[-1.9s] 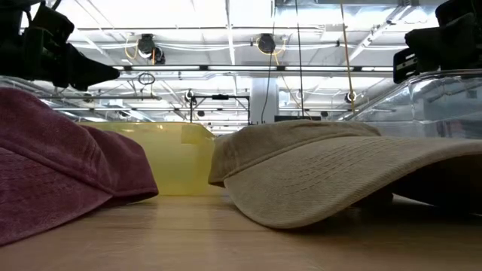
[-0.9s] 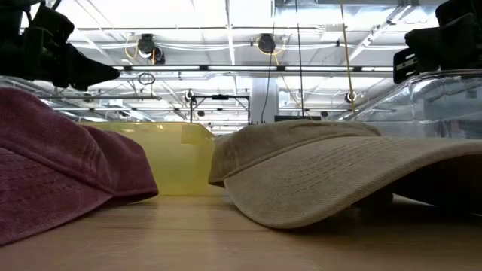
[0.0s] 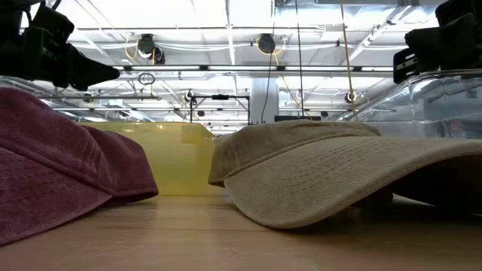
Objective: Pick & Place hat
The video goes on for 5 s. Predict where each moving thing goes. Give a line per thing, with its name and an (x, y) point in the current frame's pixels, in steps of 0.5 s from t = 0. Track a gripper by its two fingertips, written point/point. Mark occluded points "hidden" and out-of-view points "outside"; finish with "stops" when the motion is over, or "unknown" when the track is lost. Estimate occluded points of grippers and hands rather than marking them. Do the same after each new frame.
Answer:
robot's left gripper: (122, 73)/(120, 72) (122, 73)/(120, 72) (122, 73)/(120, 72) (122, 72)/(121, 70) (124, 62)/(123, 60) (127, 65)/(127, 64) (127, 64)/(127, 63) (127, 70)/(126, 69) (127, 70)/(126, 69) stops
robot's right gripper: (404, 70)/(404, 70) (404, 69)/(404, 69) (403, 60)/(403, 60) (400, 53)/(400, 53) (369, 47)/(369, 47) (346, 66)/(346, 66) (350, 108)/(350, 108) (355, 120)/(353, 122) (367, 147)/(362, 147) (366, 163)/(361, 161) (368, 166)/(365, 164)

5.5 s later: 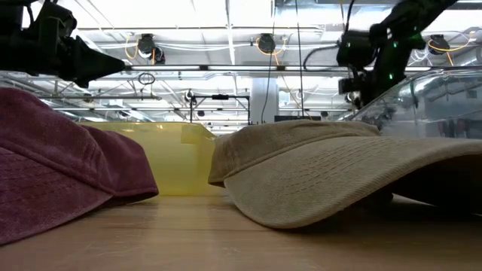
maroon baseball cap: hidden (339, 68) (365, 37) (408, 50) (417, 95) (430, 117) (435, 119) stops
robot's left gripper: (127, 65)/(127, 64) (127, 65)/(127, 64) (127, 66)/(127, 64) (127, 66)/(127, 64) (127, 66)/(127, 64) (127, 66)/(127, 64) (127, 67)/(127, 66) (127, 65)/(127, 64) (127, 64)/(127, 63) (127, 62)/(127, 60) (127, 54)/(126, 53)
robot's right gripper: (360, 148)/(360, 148) (352, 66)/(352, 66) (380, 26)/(380, 26) (417, 53)/(417, 53) (430, 97)/(430, 97) (461, 133)/(461, 133) (469, 132)/(459, 132) outside outside (412, 2)/(412, 2) (401, 46)/(401, 46)

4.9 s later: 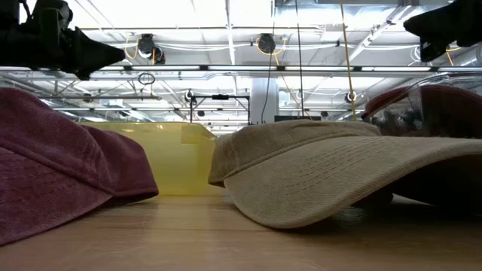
maroon baseball cap: (49, 164) (49, 164) (49, 164) (49, 164) (49, 164) (49, 164) (49, 164) (49, 164) (49, 165) (50, 165) (64, 125)
robot's left gripper: (127, 54)/(126, 53) (126, 46)/(126, 45) (126, 46)/(125, 45) (136, 40)/(134, 38) (170, 44)/(168, 42) (150, 88)/(145, 84) (91, 99)/(48, 64) (31, 98)/outside (40, 115)/outside (17, 162)/outside outside
robot's right gripper: (403, 38)/(403, 38) (391, 61)/(391, 61) (380, 78)/(380, 78) (381, 65)/(381, 65) (382, 57)/(382, 57) (382, 54)/(382, 54) (382, 57)/(382, 57) stops

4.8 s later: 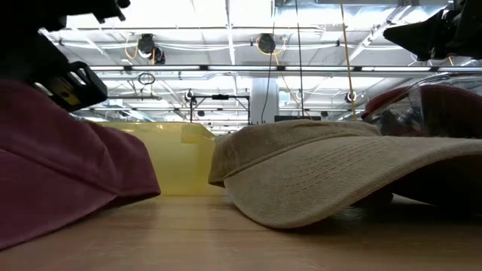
maroon baseball cap: (51, 163) (83, 68) (163, 51) (242, 34) (294, 54) (313, 65) (305, 69) (297, 74) (290, 79) (294, 64) (305, 35)
robot's left gripper: outside outside outside outside (314, 16)/(314, 16) (323, 37)/(323, 37) (309, 51)/(309, 51) (305, 56)/(305, 56) (304, 58)/(304, 57) (294, 42)/(294, 41) (251, 31)/(250, 28)
robot's right gripper: (381, 58)/(381, 58) (381, 58)/(381, 58) (381, 58)/(381, 58) (382, 53)/(382, 53) (382, 55)/(382, 55) (380, 47)/(379, 50) (336, 30)/(333, 27) (311, 73)/(305, 59) (306, 79)/(302, 74) (306, 74)/(306, 74) (322, 33)/(322, 33)

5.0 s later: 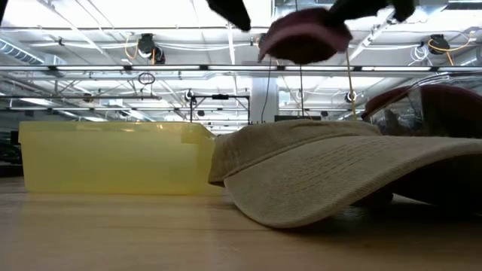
maroon baseball cap: (435, 119) (435, 119) (436, 119) (435, 120) (429, 122) (426, 122) (426, 122) (426, 122) (426, 122) (419, 123) (419, 121)
maroon baseball cap: (305, 35) (355, 16) (417, 44) (443, 79) (448, 96) (448, 93) (448, 94) (448, 94) (448, 104) (452, 84) (455, 67)
clear plastic bin: (444, 136) (444, 136) (444, 136) (446, 138) (453, 142) (448, 139) stops
robot's left gripper: (251, 31)/(250, 28) (251, 41)/(251, 41) (252, 45)/(252, 44) (254, 41)/(254, 41) (254, 41)/(254, 40) (255, 41)/(254, 40) (255, 39)/(254, 38) stops
robot's right gripper: (322, 33)/(322, 33) outside (436, 31)/(436, 31) (475, 98)/(475, 98) outside outside (454, 10)/(451, 11) outside (417, 83)/(417, 83) (404, 128)/(404, 128) (402, 130)/(402, 130)

